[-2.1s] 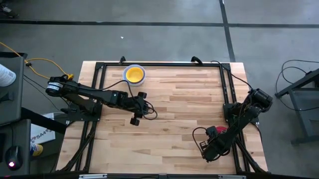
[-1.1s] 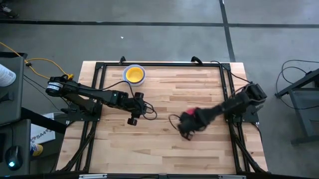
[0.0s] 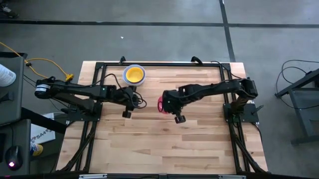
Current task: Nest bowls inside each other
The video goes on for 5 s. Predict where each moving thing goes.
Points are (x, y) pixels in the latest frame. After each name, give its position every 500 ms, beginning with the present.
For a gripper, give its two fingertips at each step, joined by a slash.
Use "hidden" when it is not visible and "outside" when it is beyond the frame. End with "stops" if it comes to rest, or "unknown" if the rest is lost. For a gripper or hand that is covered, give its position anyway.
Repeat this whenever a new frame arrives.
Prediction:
red bowl: (166, 105) (161, 113) (155, 121) (152, 126) (152, 126) (153, 125) stops
robot's left gripper: (141, 101)/(140, 105) (143, 104)/(141, 108) (143, 115)/(141, 118) (146, 117)/(143, 120) (145, 119)/(142, 123) (144, 121)/(140, 124) (145, 121)/(141, 123) (148, 122)/(146, 123) (148, 124)/(146, 125) stops
robot's right gripper: (169, 113)/(169, 113) (169, 121)/(169, 121) (163, 129)/(163, 129) (160, 132)/(160, 132) (160, 132)/(160, 132) (161, 130)/(161, 130) stops

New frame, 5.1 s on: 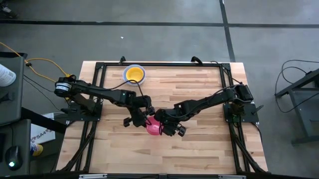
red bowl: (155, 125) (155, 124) (155, 122) (152, 113) (146, 95) (139, 77) (136, 76) stops
robot's left gripper: (147, 125)/(147, 125) (147, 125)/(147, 125) (147, 125)/(147, 125) (147, 122)/(147, 122) (144, 100)/(144, 100) (137, 82)/(137, 82) (135, 78)/(135, 78) (135, 81)/(135, 81) (136, 80)/(136, 81) (137, 78)/(138, 79) (143, 78)/(143, 79)
robot's right gripper: (163, 130)/(163, 130) (162, 131)/(159, 130) (160, 128)/(158, 125) (163, 127)/(162, 123) (171, 125)/(171, 120) (171, 120)/(172, 116) (171, 118)/(171, 113) (171, 119)/(171, 115) (171, 119)/(171, 114) (170, 117)/(171, 113) (171, 112)/(172, 108)

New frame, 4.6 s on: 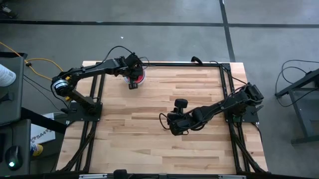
robot's left gripper: (138, 76)/(138, 77) (144, 79)/(144, 81) (141, 91)/(141, 92) (145, 106)/(145, 108) (151, 113)/(150, 115) (154, 114)/(153, 116) (156, 114)/(156, 116) stops
robot's right gripper: (170, 117)/(171, 112) (172, 112)/(173, 107) (179, 116)/(180, 111) (189, 116)/(191, 112) (194, 122)/(194, 117) (199, 131)/(197, 126) (206, 130)/(203, 125) (206, 130)/(204, 125) (206, 129)/(204, 125) (208, 132)/(205, 128) (207, 133)/(204, 129)

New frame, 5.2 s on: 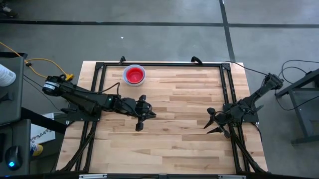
robot's left gripper: (156, 115)/(156, 116) (156, 116)/(156, 117) (154, 119)/(154, 120) (141, 124)/(141, 125) (133, 124)/(132, 125) (129, 123)/(129, 124) (126, 122)/(125, 123) stops

